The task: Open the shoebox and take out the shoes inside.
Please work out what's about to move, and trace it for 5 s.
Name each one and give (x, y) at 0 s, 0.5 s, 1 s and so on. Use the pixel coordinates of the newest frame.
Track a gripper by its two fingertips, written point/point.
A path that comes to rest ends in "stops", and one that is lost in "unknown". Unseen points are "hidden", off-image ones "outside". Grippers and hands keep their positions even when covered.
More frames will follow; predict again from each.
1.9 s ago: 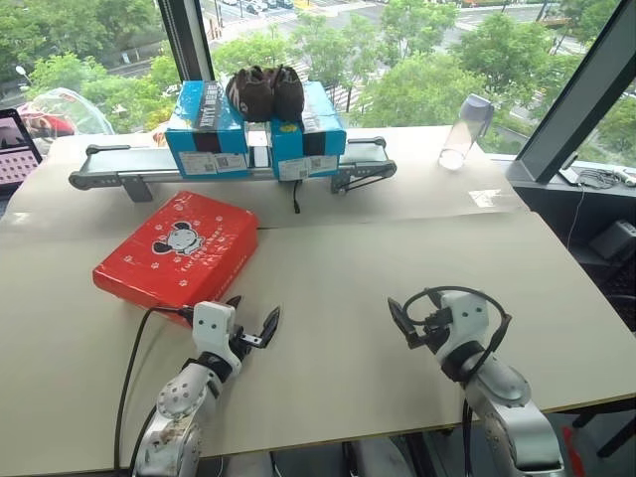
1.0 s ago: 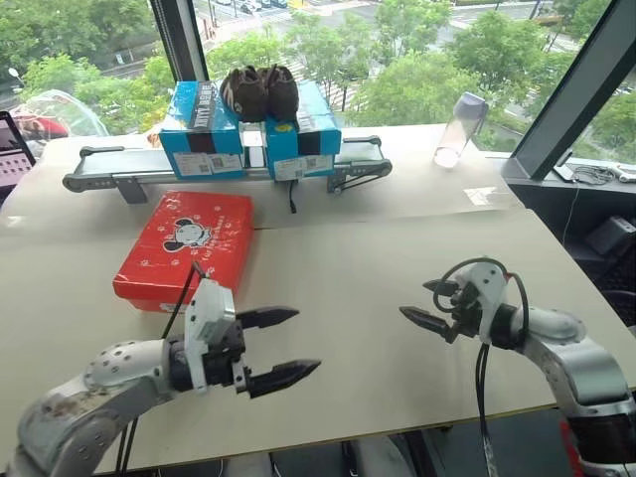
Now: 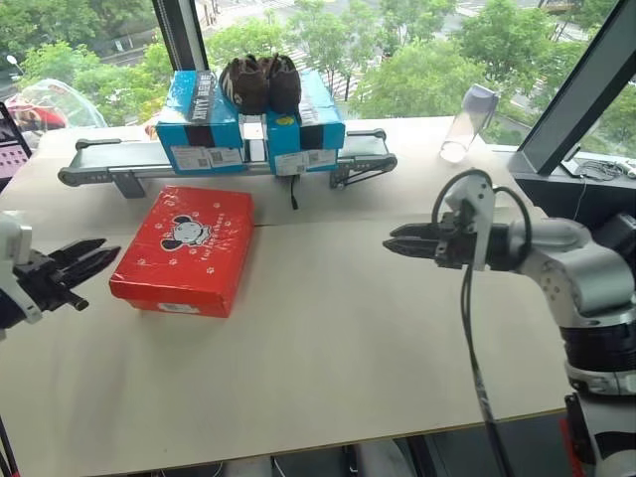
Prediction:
red shoebox: (186, 250) (186, 250) (191, 246) (228, 244) (274, 273) (289, 293) (285, 299) (283, 299) (283, 299) (267, 302) (262, 304)
left gripper: (107, 240)/(121, 247) (83, 238)/(88, 242) (119, 257)/(122, 261) (180, 273)/(183, 277) (232, 309)/(235, 312) (236, 312)/(238, 315) (182, 276)/(184, 279) (187, 265)/(197, 308) (184, 260)/(192, 319) (173, 243)/(185, 307) (167, 253)/(183, 315)
right gripper: (383, 243)/(390, 234) (330, 255)/(333, 252) (286, 260)/(289, 258) (290, 265)/(292, 262) (337, 290)/(339, 287) (352, 314)/(353, 311) (402, 290)/(403, 288) (401, 282)/(402, 280) (358, 292)/(360, 290) (322, 280)/(324, 277) (337, 286)/(339, 283)

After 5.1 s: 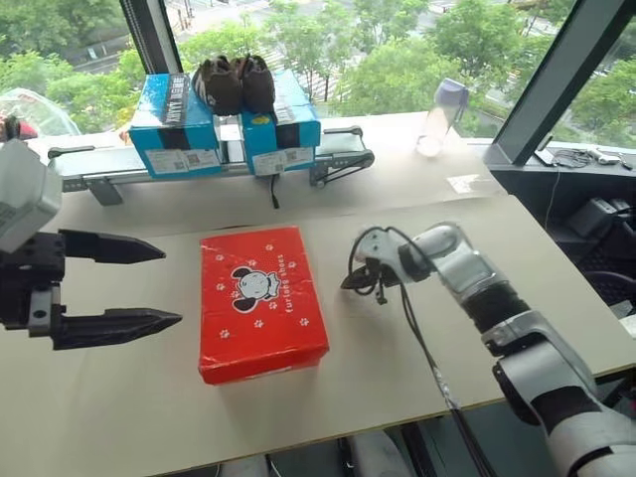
red shoebox: (261, 304) (255, 300) (251, 293) (210, 298) (206, 319) (208, 317) (210, 316) (216, 310) (233, 292) stops
grey sneaker with white sole: hidden hidden (270, 294) (269, 295) (264, 296) (267, 295) (270, 294) (273, 292) (287, 282) stops
grey sneaker with white sole: hidden hidden (228, 315) (226, 316) (220, 318) (224, 316) (227, 314) (233, 309) (248, 297) stops
left gripper: (166, 255)/(183, 317) (161, 249)/(181, 309) (120, 189)/(153, 279) (91, 182)/(130, 271) (101, 213)/(136, 282) (132, 233)/(161, 288) (162, 253)/(186, 295) (171, 262)/(196, 300) (178, 265)/(204, 305) (182, 261)/(207, 299) (183, 260)/(208, 298)
right gripper: (340, 287)/(342, 284) (300, 276)/(301, 273) (227, 225)/(228, 221) (152, 234)/(154, 231) (159, 224)/(161, 221) (196, 238)/(198, 234) (232, 252)/(234, 247) (246, 263)/(247, 259) (261, 252)/(262, 248) (273, 229)/(273, 224) (272, 242)/(269, 236)

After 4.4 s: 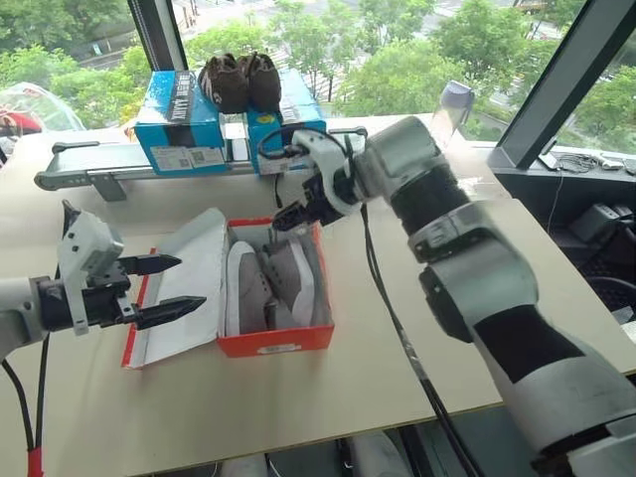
red shoebox: (236, 288) (236, 288) (236, 288) (236, 290) (240, 293) (280, 296) (309, 288) (301, 287) (296, 289) (309, 287) (316, 285)
grey sneaker with white sole: (290, 279) (289, 279) (289, 279) (296, 281) (303, 281) (313, 196) (393, 183) (474, 249) (473, 261) (492, 275) (498, 279)
grey sneaker with white sole: (249, 293) (249, 293) (249, 293) (249, 294) (253, 298) (301, 294) (327, 290) (319, 289) (314, 288) (326, 288) (333, 288)
left gripper: (182, 261)/(207, 299) (183, 261)/(208, 298) (184, 260)/(208, 297) (183, 257)/(207, 296) (182, 253)/(207, 292) (193, 244)/(215, 284) (207, 234)/(225, 274) (216, 233)/(233, 274) (219, 232)/(235, 273) (224, 236)/(238, 275) (229, 236)/(243, 275)
right gripper: (273, 227)/(274, 222) (272, 240)/(270, 234) (271, 253)/(266, 246) (281, 253)/(278, 247) (282, 245)/(282, 241) (290, 154)/(289, 147) (374, 144)/(374, 139) (476, 211)/(477, 205) (505, 180)/(510, 169) (431, 227)/(436, 220) (356, 291)/(360, 284)

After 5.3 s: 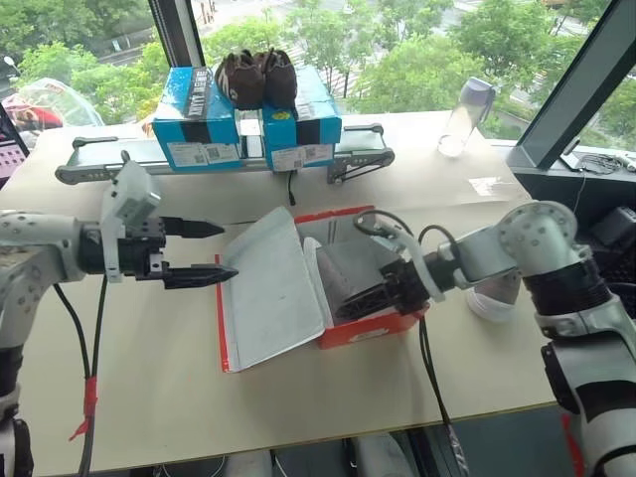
red shoebox: (314, 285) (306, 287) (300, 288) (301, 287) (302, 285) (303, 284) (304, 283) (306, 282) stops
grey sneaker with white sole: (495, 277) (486, 274) (478, 271) (484, 274) (490, 276) (493, 277) stops
grey sneaker with white sole: (331, 287) (323, 288) (315, 288) (361, 244) (407, 200) (437, 214) (436, 245) (429, 248) (436, 249) stops
left gripper: (226, 231)/(240, 272) (222, 220)/(237, 264) (219, 211)/(235, 257) (224, 205)/(239, 252) (229, 200)/(244, 247) (235, 195)/(249, 242) (236, 189)/(250, 236) (237, 182)/(252, 230) (233, 166)/(252, 209) (191, 205)/(225, 230) (145, 291)/(196, 292)
right gripper: (335, 315)/(341, 305) (333, 307)/(338, 297) (328, 300)/(333, 293) (367, 245)/(370, 238) (406, 189)/(407, 183) (439, 211)/(440, 206) (432, 258)/(434, 253) (413, 269)/(425, 254) (417, 222)/(442, 204) (439, 224)/(476, 213) (455, 282)/(505, 275)

